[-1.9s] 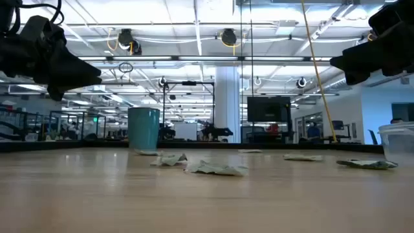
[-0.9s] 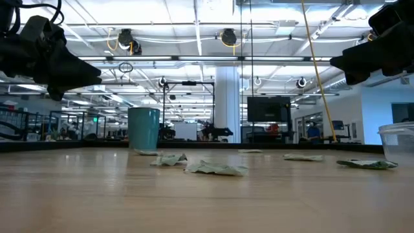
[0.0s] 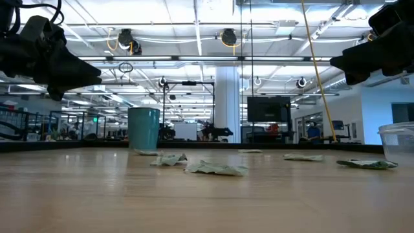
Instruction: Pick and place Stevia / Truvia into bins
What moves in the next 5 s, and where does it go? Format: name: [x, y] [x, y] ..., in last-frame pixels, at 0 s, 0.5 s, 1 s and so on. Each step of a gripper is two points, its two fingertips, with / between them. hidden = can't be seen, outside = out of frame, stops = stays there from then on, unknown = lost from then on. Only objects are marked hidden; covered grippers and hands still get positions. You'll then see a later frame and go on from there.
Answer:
robot's left gripper: [101, 79]/[100, 72] [101, 79]/[100, 72] [101, 79]/[100, 72] [105, 61]/[104, 53] [103, 68]/[105, 59] [102, 76]/[105, 68] [102, 77]/[105, 69] [103, 88]/[107, 81] [103, 93]/[107, 86] [107, 86]/[110, 78] [107, 86]/[110, 79]
robot's right gripper: [346, 60]/[335, 66] [346, 60]/[335, 66] [346, 60]/[335, 66] [331, 37]/[324, 41] [273, 85]/[274, 85] [257, 133]/[260, 132] [263, 149]/[266, 148] [265, 132]/[265, 132] [388, 104]/[388, 104] outside [402, 75]/[385, 81]

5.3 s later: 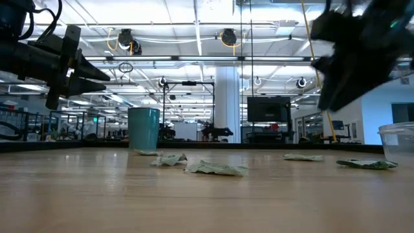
small green sweetener packet: [303, 157] [306, 140] [308, 123] [311, 106] hidden hidden hidden hidden hidden hidden hidden
robot's left gripper: [107, 86]/[110, 78] [107, 87]/[110, 79] [107, 87]/[110, 79] [107, 88]/[110, 81] [106, 91]/[110, 84] [106, 91]/[110, 84] [113, 82]/[116, 73] [134, 109]/[141, 106] [131, 149]/[139, 148] [147, 145]/[147, 145] [135, 147]/[142, 147]
robot's right gripper: [329, 106]/[321, 105] [315, 148]/[309, 147] [312, 158]/[308, 157] [323, 110]/[323, 110] outside outside [296, 55]/[293, 55] [280, 53]/[278, 54] [282, 55]/[279, 55] [277, 64]/[276, 66] [277, 75]/[275, 80]

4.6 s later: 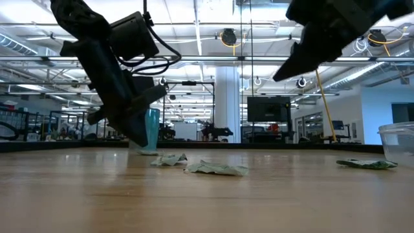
small green sweetener packet: [148, 153] [148, 153] [148, 152] [170, 129] [199, 94] [200, 94] [199, 95] [217, 96] [268, 100] [399, 110] hidden
robot's left gripper: [147, 145]/[147, 145] [131, 147]/[139, 147] [136, 155]/[144, 155] [152, 145]/[153, 145] [198, 92]/[198, 92] [197, 92]/[197, 92] [195, 94]/[196, 94] [199, 92]/[201, 91] [195, 93]/[203, 88] stops
robot's right gripper: [280, 71]/[278, 75] [275, 75]/[274, 81] [270, 82]/[272, 87] [270, 82]/[272, 87] [233, 81]/[237, 96] [211, 70]/[215, 87] [203, 86]/[206, 95] [207, 98]/[208, 99] [270, 85]/[270, 85] [405, 114]/[405, 114] [410, 118]/[401, 118]

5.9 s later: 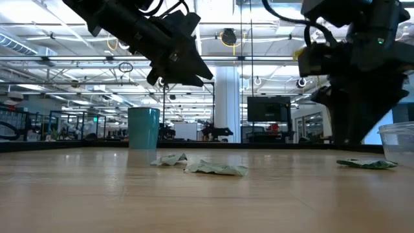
dark green sweetener packet: [367, 164] [362, 164] [345, 121] [406, 87] hidden [411, 150] stops
robot's left gripper: [204, 83]/[212, 76] [203, 85]/[211, 79] [201, 89]/[209, 83] [200, 90]/[208, 85] [198, 92]/[206, 88] [201, 96]/[205, 88] [116, 139]/[111, 131] outside outside outside outside
robot's right gripper: [351, 136]/[339, 137] [353, 155]/[343, 155] [337, 120]/[337, 120] outside outside [335, 66]/[328, 71] [288, 88]/[284, 89] [277, 92]/[272, 93] [236, 66]/[230, 66] [228, 54]/[223, 53] [230, 49]/[224, 51]

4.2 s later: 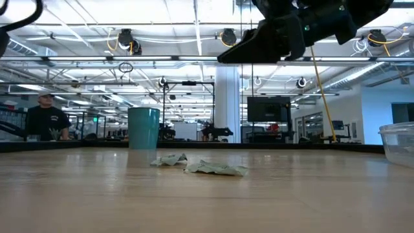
small green sweetener packet: hidden hidden hidden [133, 105] [184, 91] [191, 90] [203, 102] hidden hidden hidden hidden
robot's left gripper: outside outside outside [157, 108]/[157, 107] [185, 96]/[185, 96] [193, 89]/[194, 89] [192, 87]/[196, 84] stops
robot's right gripper: [229, 58]/[225, 57] [229, 50]/[223, 50] [232, 56]/[224, 60] [211, 95]/[213, 111] [197, 80]/[202, 99] [192, 86]/[197, 97] [198, 101]/[198, 102] [310, 78]/[310, 79] outside outside [307, 69]/[297, 75]

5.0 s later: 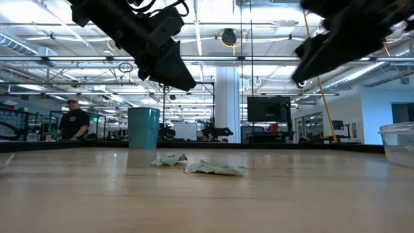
small green sweetener packet: [216, 169] [216, 169] [252, 150] [274, 138] hidden [411, 146] stops
crumpled green sweetener packet: [169, 160] [169, 160] [169, 160] [169, 160] [169, 160] [169, 160] [169, 160] [187, 153] [217, 143] [246, 132] hidden
robot's left gripper: [191, 88]/[196, 85] [190, 89]/[195, 85] [184, 94]/[189, 92] [183, 95]/[188, 92] [184, 94]/[188, 92] [184, 94]/[188, 92] [181, 93]/[184, 88] [104, 81]/[100, 68] [59, 81]/[50, 67] [65, 80]/[57, 67] [89, 79]/[80, 71]
robot's right gripper: [307, 69]/[297, 75] [226, 123]/[217, 127] [230, 172]/[225, 170] [332, 91]/[332, 91] outside outside/[408, 112] [293, 61]/[283, 65] [200, 120]/[195, 119] [192, 160]/[190, 154] [222, 134]/[222, 133] [413, 93]/[412, 94]

